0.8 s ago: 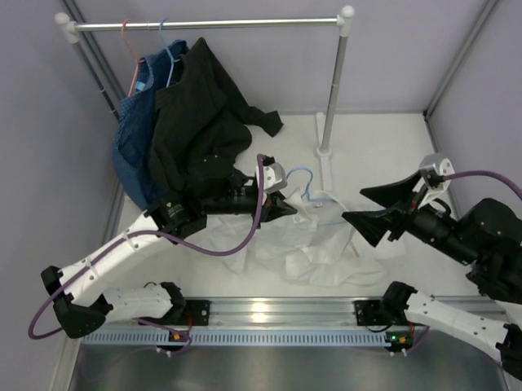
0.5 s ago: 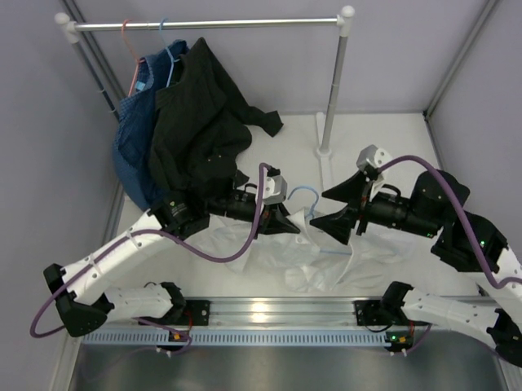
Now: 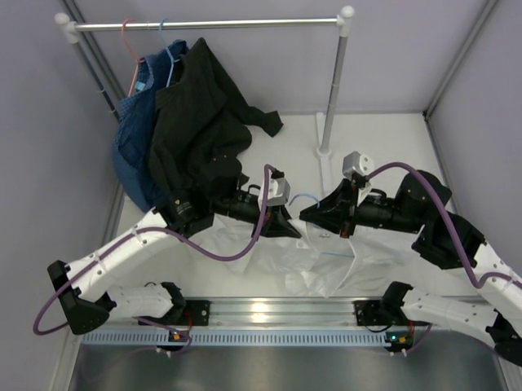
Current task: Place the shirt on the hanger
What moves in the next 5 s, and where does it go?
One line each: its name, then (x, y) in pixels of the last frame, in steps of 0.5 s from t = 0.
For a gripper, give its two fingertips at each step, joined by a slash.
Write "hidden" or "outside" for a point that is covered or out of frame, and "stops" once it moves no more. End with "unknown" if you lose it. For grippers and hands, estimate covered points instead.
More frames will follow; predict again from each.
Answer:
white shirt: (316, 256) (314, 246) (329, 243) (329, 231) (328, 225) (327, 238) (323, 251) (322, 255) stops
light blue hanger: (316, 236) (341, 226) (369, 226) (369, 209) (370, 201) (359, 209) (349, 223) (339, 226) (338, 225) (333, 231) (327, 236)
robot's left gripper: (302, 235)/(302, 235) (255, 193)/(272, 224) (237, 192)/(261, 207) (231, 186)/(231, 186) (237, 191)/(240, 192) (253, 151)/(274, 181) (310, 195)/(305, 227) (311, 214)/(307, 227) (311, 222)/(310, 223) (302, 228)/(301, 228) (297, 233)/(297, 234)
robot's right gripper: (300, 215)/(300, 213) (320, 202)/(321, 201) (358, 197)/(358, 196) (371, 181)/(371, 181) (374, 177)/(375, 176) (358, 183)/(358, 182) (342, 211)/(342, 210) (335, 213)/(336, 212) (334, 209)/(335, 205) (375, 234)/(389, 204) (359, 268)/(364, 238)

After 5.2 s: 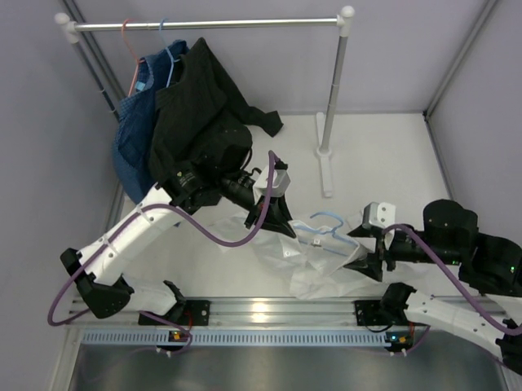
white shirt: (318, 257) (316, 257) (316, 253) (308, 222) (294, 176) (281, 146) (277, 147) stops
light blue hanger: (325, 238) (320, 237) (323, 227) (317, 170) (295, 97) (282, 57) (276, 62) stops
robot's left gripper: (297, 234)/(297, 235) (292, 235)/(292, 236) (295, 204)/(291, 234) (195, 146)/(230, 158) (184, 200)/(217, 207) (196, 213)/(225, 224) (190, 211)/(220, 220) (183, 210)/(213, 215) (186, 210)/(215, 215) (177, 206)/(206, 207) (161, 208)/(192, 207)
robot's right gripper: (342, 263)/(347, 236) (336, 249)/(339, 232) (337, 239)/(338, 237) (334, 181)/(336, 181) (300, 104)/(301, 104) (283, 80)/(285, 80) (278, 84)/(279, 84) (268, 86)/(280, 86) (280, 92)/(316, 93) (357, 171)/(394, 170) (384, 196)/(421, 198)

